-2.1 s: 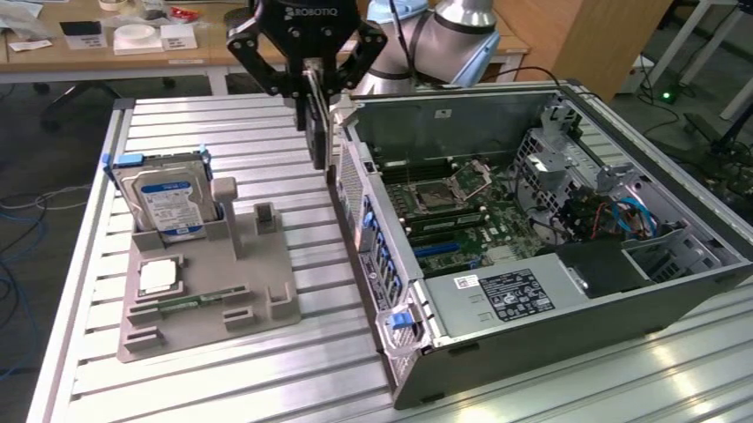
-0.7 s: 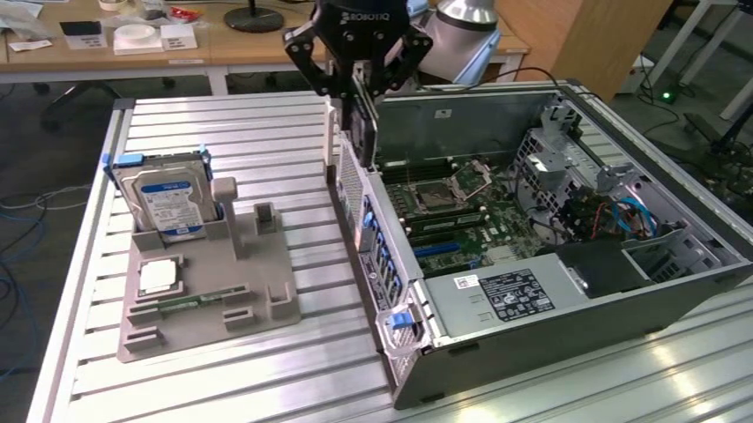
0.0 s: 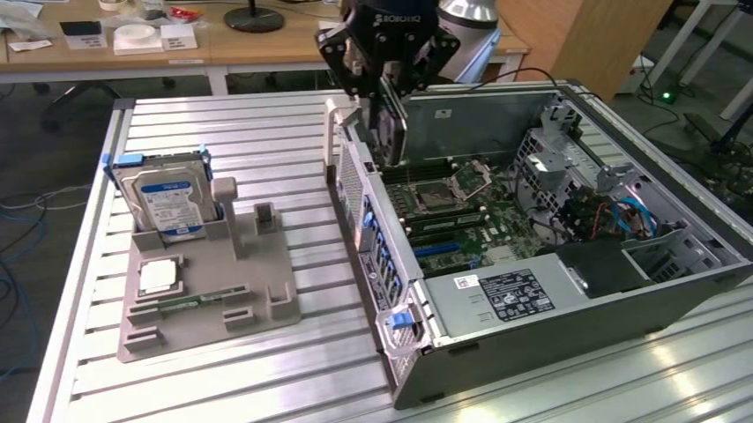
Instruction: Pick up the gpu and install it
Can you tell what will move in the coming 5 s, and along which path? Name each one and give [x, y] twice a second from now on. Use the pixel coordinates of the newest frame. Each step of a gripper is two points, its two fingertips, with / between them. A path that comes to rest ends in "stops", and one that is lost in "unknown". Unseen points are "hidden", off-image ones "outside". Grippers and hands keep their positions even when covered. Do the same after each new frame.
graphics card: [387, 112] [399, 111] [415, 110] [434, 109] [452, 108] [469, 107] [487, 106] [503, 105] [519, 104] [533, 103] [534, 103]
gripper: [385, 125]/[368, 126] [400, 125]/[383, 126] [417, 124]/[401, 125] [435, 123]/[420, 125] [453, 123]/[438, 124] [470, 123]/[455, 124] [486, 123]/[472, 124] [502, 123]/[488, 124] [516, 123]/[503, 124] [531, 123]/[518, 124] [533, 123]/[520, 124]

